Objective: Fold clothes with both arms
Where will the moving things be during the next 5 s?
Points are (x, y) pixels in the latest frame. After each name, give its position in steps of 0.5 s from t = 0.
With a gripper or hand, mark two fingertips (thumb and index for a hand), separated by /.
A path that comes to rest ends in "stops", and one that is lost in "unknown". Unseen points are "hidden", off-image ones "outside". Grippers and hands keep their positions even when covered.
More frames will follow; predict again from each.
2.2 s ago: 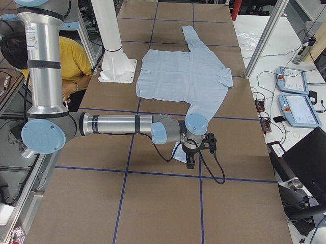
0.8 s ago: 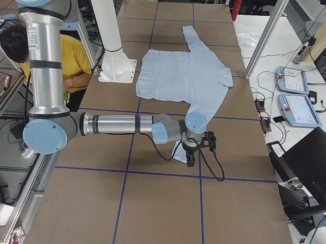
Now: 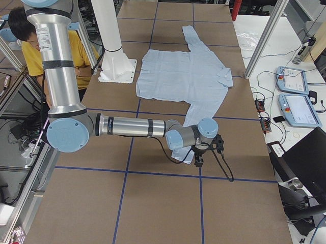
hand on the left: (54, 105)/(52, 109) (56, 105)/(54, 109) (58, 105)/(55, 109) (59, 105)/(56, 109) (60, 105)/(57, 110) (60, 105)/(58, 110) stops
robot's right gripper: (194, 148)/(196, 163) (194, 148)/(197, 163) (191, 152)/(193, 166) (189, 155)/(191, 168) (189, 158)/(190, 166) (189, 158)/(190, 165) (190, 159)/(190, 159) (189, 152)/(189, 152) (187, 156)/(188, 160) (187, 157)/(189, 164) (188, 158)/(189, 164)

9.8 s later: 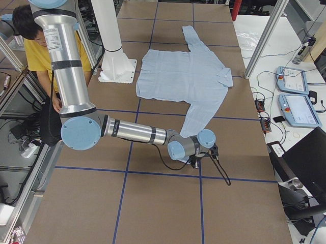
hand on the left: (61, 106)/(60, 112) (62, 105)/(60, 110) (62, 105)/(61, 109) (62, 104)/(61, 109) (62, 104)/(61, 109) (62, 104)/(61, 109) (62, 104)/(61, 109) (62, 105)/(60, 109) (63, 105)/(60, 110) (56, 88)/(52, 90) (48, 68)/(44, 67)
robot's right gripper: (190, 161)/(190, 161) (190, 158)/(190, 158) (190, 158)/(191, 159) (189, 153)/(192, 164) (189, 154)/(191, 165) (187, 155)/(190, 165) (187, 158)/(188, 163) (189, 158)/(189, 158) (193, 144)/(193, 144) (191, 111)/(191, 111) (197, 77)/(197, 77)

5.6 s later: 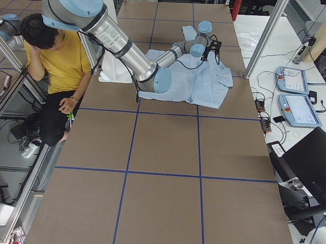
hand on the left: (39, 45)/(34, 40) (33, 46)/(26, 42) (32, 47)/(23, 43) (32, 47)/(23, 43) (31, 46)/(23, 42) (30, 46)/(22, 41) (34, 51)/(28, 48) (41, 60)/(38, 60) (48, 70)/(49, 72) (52, 89)/(53, 93) (55, 111)/(56, 114)
robot's left gripper: outside outside outside (190, 5)/(188, 8) (192, 15)/(191, 18) (192, 22)/(191, 25) (190, 25)/(189, 28) (189, 26)/(189, 28) (191, 29)/(191, 29) (196, 42)/(196, 42) (200, 62)/(200, 62)
robot's right gripper: (206, 58)/(206, 58) (204, 56)/(204, 56) (202, 49)/(199, 53) (200, 43)/(196, 52) (199, 49)/(196, 59) (199, 51)/(196, 61) (199, 52)/(196, 62) (199, 52)/(196, 61) (201, 53)/(198, 64) (206, 67)/(204, 79) (209, 85)/(207, 97)

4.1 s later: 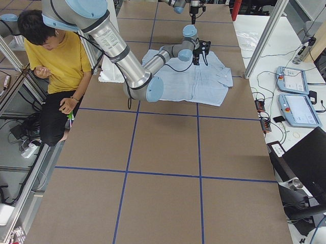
hand on the left: (49, 71)/(50, 74) (52, 92)/(53, 96) (55, 111)/(56, 115) (56, 111)/(57, 115) (57, 111)/(57, 116) (58, 111)/(58, 116) (59, 110)/(59, 115) (60, 109)/(60, 114) stops
robot's left gripper: (192, 29)/(192, 29) (196, 45)/(196, 45) (200, 63)/(200, 63) (199, 71)/(201, 72) (195, 67)/(199, 67) (193, 54)/(196, 54) (196, 49)/(198, 49) (196, 49)/(198, 49) (195, 49)/(197, 49) (185, 49)/(188, 50) (162, 45)/(163, 47)
robot's right gripper: (201, 55)/(198, 65) (207, 70)/(205, 82) (208, 85)/(207, 98) (206, 87)/(204, 99) (193, 84)/(191, 96) (162, 83)/(158, 93) (145, 86)/(139, 95) (143, 90)/(137, 97) (141, 95)/(140, 96) (140, 93)/(140, 93) (140, 93)/(140, 93)

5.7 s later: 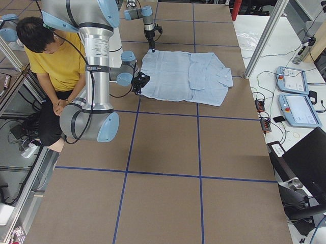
light blue shirt: (184, 77) (184, 77) (184, 77) (184, 77) (184, 76) (185, 75) (192, 76) (196, 76) (201, 77) (204, 77) (204, 78)
hand on the right: (58, 104)/(55, 110) (60, 104)/(58, 109) (62, 104)/(62, 109) (63, 104)/(64, 109) outside outside (63, 104)/(64, 109) (61, 104)/(61, 110) (59, 104)/(59, 111) (58, 105)/(57, 111) (57, 104)/(56, 111)
robot's left gripper: (152, 49)/(154, 53) (151, 50)/(153, 53) (150, 49)/(152, 53) (149, 51)/(150, 52) (149, 48)/(149, 48) (147, 41)/(147, 41) (165, 37)/(165, 37) (193, 33)/(193, 33) (208, 41)/(208, 41) (216, 47)/(216, 47) (217, 48)/(218, 49)
robot's right gripper: (140, 93)/(140, 93) (140, 92)/(140, 92) (140, 92)/(140, 92) (140, 91)/(140, 91) (140, 91)/(140, 91) (140, 83)/(140, 83) (160, 79)/(160, 79) (190, 83)/(190, 84) (210, 93)/(210, 93) (214, 100)/(214, 100) (215, 99)/(214, 100)

